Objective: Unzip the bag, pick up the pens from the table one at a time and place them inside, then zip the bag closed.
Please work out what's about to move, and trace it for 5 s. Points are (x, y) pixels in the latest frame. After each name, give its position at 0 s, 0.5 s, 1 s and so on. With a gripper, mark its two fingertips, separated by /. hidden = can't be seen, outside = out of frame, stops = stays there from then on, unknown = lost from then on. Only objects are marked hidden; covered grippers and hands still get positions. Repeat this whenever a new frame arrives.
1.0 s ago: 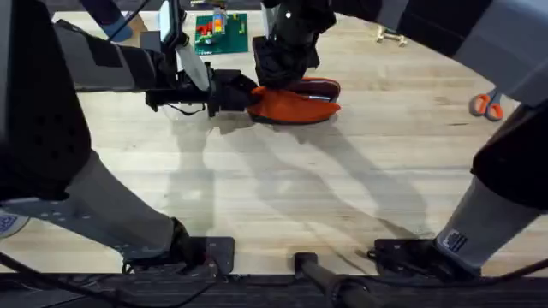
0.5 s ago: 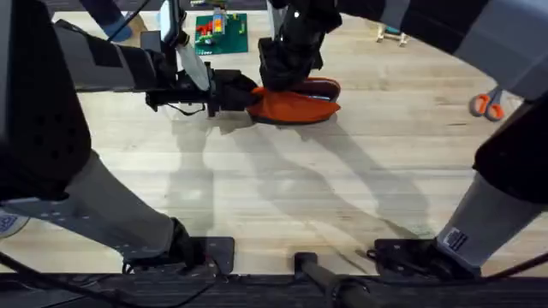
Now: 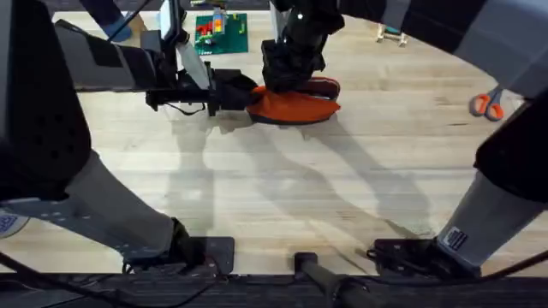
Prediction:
right gripper: (273, 90)/(278, 91) (273, 87)/(278, 88) (285, 88)/(290, 89) (292, 86)/(297, 86) (309, 85)/(313, 86) (325, 85)/(329, 87) (339, 87)/(343, 89) (354, 92)/(358, 95) (369, 103)/(373, 106) (384, 108)/(389, 110) (386, 105)/(391, 107)

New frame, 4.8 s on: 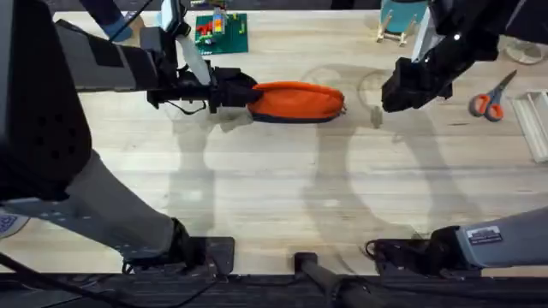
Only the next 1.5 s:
left gripper: (263, 94)/(259, 86) (263, 94)/(259, 86) (263, 90)/(251, 77) (262, 86)/(244, 68)
right gripper: (384, 108)/(389, 110) (387, 100)/(395, 103) (382, 88)/(407, 90) (377, 75)/(419, 78)

